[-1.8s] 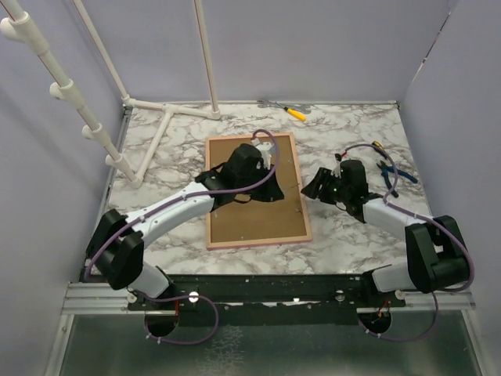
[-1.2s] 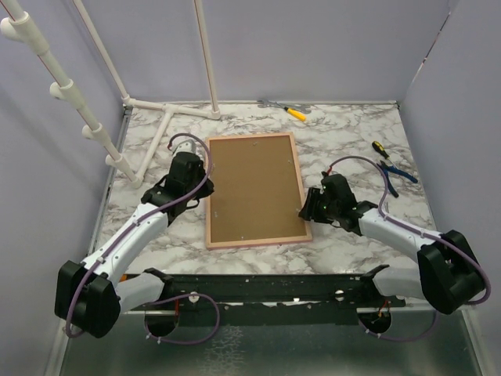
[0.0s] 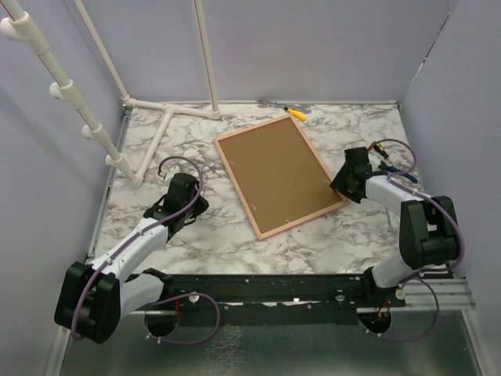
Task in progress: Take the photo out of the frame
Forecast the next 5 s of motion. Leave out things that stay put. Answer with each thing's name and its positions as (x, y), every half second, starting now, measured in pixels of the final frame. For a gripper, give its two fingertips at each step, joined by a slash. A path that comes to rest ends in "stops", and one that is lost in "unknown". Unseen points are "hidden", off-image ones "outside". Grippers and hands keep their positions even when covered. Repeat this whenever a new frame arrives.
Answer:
wooden picture frame: (278, 172) (279, 172) (279, 172) (279, 171) (278, 171) (278, 171) (278, 171) (278, 171) (273, 175) (266, 180) (260, 184)
small clear-handled screwdriver: (204, 201) (216, 191) (220, 186) (221, 185) (226, 178) (234, 164) (228, 146) (229, 147) (230, 165) (231, 186) (232, 206)
robot's left gripper: (204, 203)/(206, 202) (218, 194)/(220, 194) (222, 189)/(224, 188) (223, 190)/(224, 189) (225, 181)/(226, 180) (236, 167)/(237, 167) (229, 150)/(230, 149) (228, 152)/(229, 151) (224, 160)/(225, 159) (226, 190)/(227, 189) (232, 215)/(234, 214)
robot's right gripper: (334, 187)/(348, 196) (337, 193)/(352, 206) (331, 205)/(341, 215) (333, 204)/(333, 204) (330, 196)/(343, 203) (323, 199)/(340, 211) (324, 201)/(335, 212) (324, 199)/(333, 209) (323, 196)/(333, 205) (324, 191)/(336, 199) (318, 171)/(331, 179)

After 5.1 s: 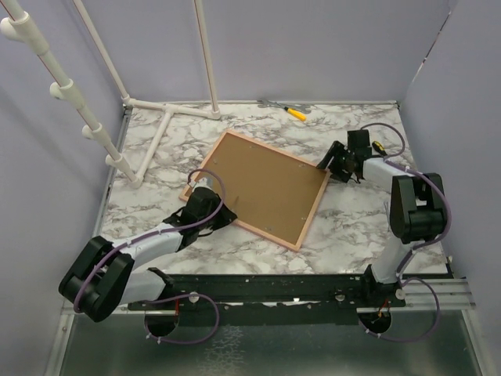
wooden picture frame: (259, 185) (256, 182) (255, 181) (256, 180) (265, 177) (264, 174) (259, 173) (256, 173) stops
small clear-handled screwdriver: (233, 209) (248, 204) (255, 201) (258, 201) (266, 206) (262, 205) (248, 201) (249, 211) (253, 217) (240, 197) (232, 195)
robot's left gripper: (234, 217)/(236, 216) (251, 215)/(252, 214) (256, 208)/(258, 208) (256, 210)/(258, 210) (262, 213)/(264, 214) (268, 209)/(269, 210) (247, 205)/(249, 205) (248, 221)/(249, 221) (254, 227)/(256, 227) (239, 204)/(241, 204) (231, 201)/(233, 200)
robot's right gripper: (316, 167)/(329, 176) (313, 157)/(329, 167) (306, 190)/(319, 195) (312, 196)/(317, 198) (324, 182)/(331, 184) (326, 175)/(332, 178) (320, 170)/(321, 170) (310, 171)/(310, 171) (306, 170)/(314, 170) (317, 163)/(328, 167) (310, 161)/(314, 163)

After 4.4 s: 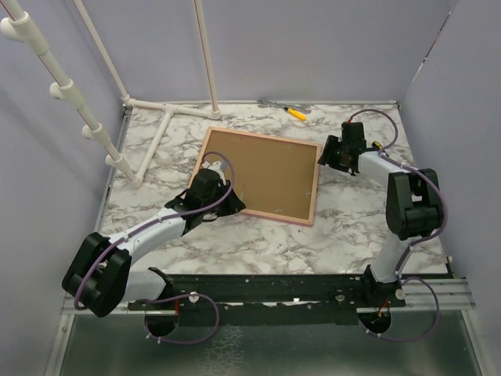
wooden picture frame: (257, 173) (255, 172) (247, 180) (239, 186) stops
small clear-handled screwdriver: (242, 198) (230, 194) (239, 197) (249, 199) (263, 198) (276, 199) (279, 197) (280, 200) (280, 203) (279, 211) (276, 220)
robot's left gripper: (244, 207)/(245, 206) (232, 201)/(233, 200) (234, 198)/(236, 198) (249, 207)/(251, 207) (265, 208)/(266, 208) (276, 208)/(278, 208) (279, 205)/(281, 206) (279, 206)/(281, 206) (278, 203)/(281, 204) (278, 200)/(279, 200) (263, 214)/(273, 216)
robot's right gripper: (318, 162)/(330, 166) (311, 162)/(316, 163) (304, 163)/(308, 163) (291, 168)/(301, 168) (292, 165)/(307, 167) (282, 170)/(297, 172) (281, 184)/(294, 187) (285, 191)/(296, 193) (287, 196)/(296, 198) (288, 198)/(296, 199) (292, 201)/(301, 202)

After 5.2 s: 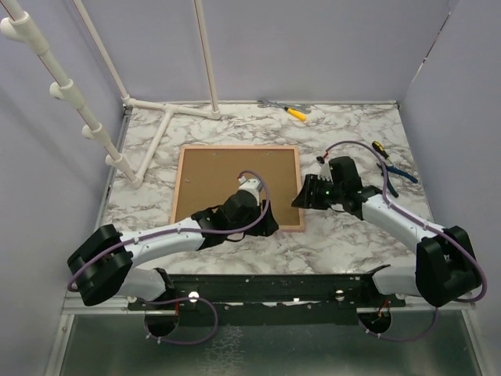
small clear-handled screwdriver: (276, 223) (271, 225) (273, 222) (274, 222) (278, 213) (283, 202) (282, 204) (281, 207) (283, 210) (285, 208) (288, 188)
robot's left gripper: (264, 224)/(277, 226) (251, 215)/(261, 213) (236, 206)/(246, 203) (231, 205)/(241, 202) (227, 198)/(248, 198) (242, 183)/(265, 199) (263, 188)/(272, 207) (276, 191)/(280, 206) (281, 201)/(281, 203) (282, 207)/(282, 207) (288, 191)/(288, 191)
robot's right gripper: (292, 204)/(301, 205) (279, 228)/(287, 226) (272, 236)/(282, 232) (276, 235)/(279, 234) (277, 225)/(278, 224) (288, 215)/(289, 215) (285, 216)/(286, 216) (282, 217)/(283, 217) (282, 217)/(282, 218) (282, 202)/(295, 206) (295, 181)/(308, 177)

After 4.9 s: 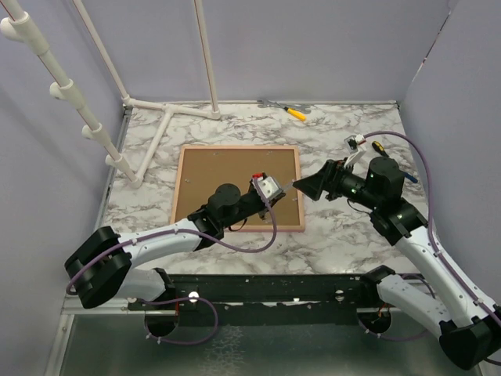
small clear-handled screwdriver: (287, 188) (293, 188) (296, 190) (294, 195) (295, 195) (298, 192) (301, 190) (302, 181) (306, 179) stops
robot's left gripper: (285, 193)/(285, 193) (296, 195)/(296, 195) (300, 194)/(300, 194) (295, 199)/(295, 199) (294, 202)/(294, 202) (290, 201)/(293, 205) (240, 184)/(265, 190) (176, 186)/(195, 177) (163, 190)/(174, 183) (170, 199)/(181, 192) (173, 198)/(180, 194)
robot's right gripper: (294, 183)/(308, 180) (292, 174)/(301, 170) (289, 174)/(297, 170) (289, 181)/(299, 178) (287, 192)/(293, 190) (290, 195)/(291, 194) (302, 184)/(303, 184) (303, 176)/(305, 177) (307, 175)/(309, 175) stops

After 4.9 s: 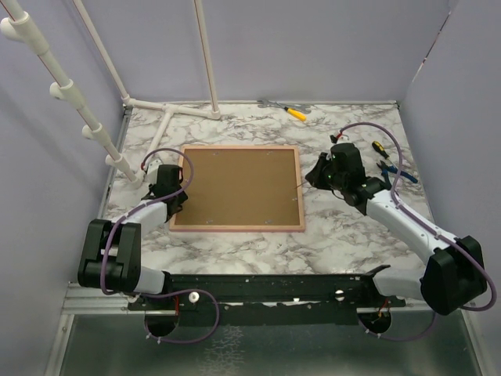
wooden picture frame: (239, 186) (242, 185) (243, 184) (244, 184) (244, 184) (245, 183) (246, 181) stops
robot's left gripper: (173, 198)/(180, 194) (178, 196)/(183, 192) (181, 195)/(185, 192) (181, 195)/(185, 192) (181, 195)/(185, 192) (182, 195)/(186, 193) (183, 195)/(187, 193) (184, 194)/(188, 193) (181, 194)/(190, 190) (198, 167)/(209, 163) (236, 135)/(244, 132)

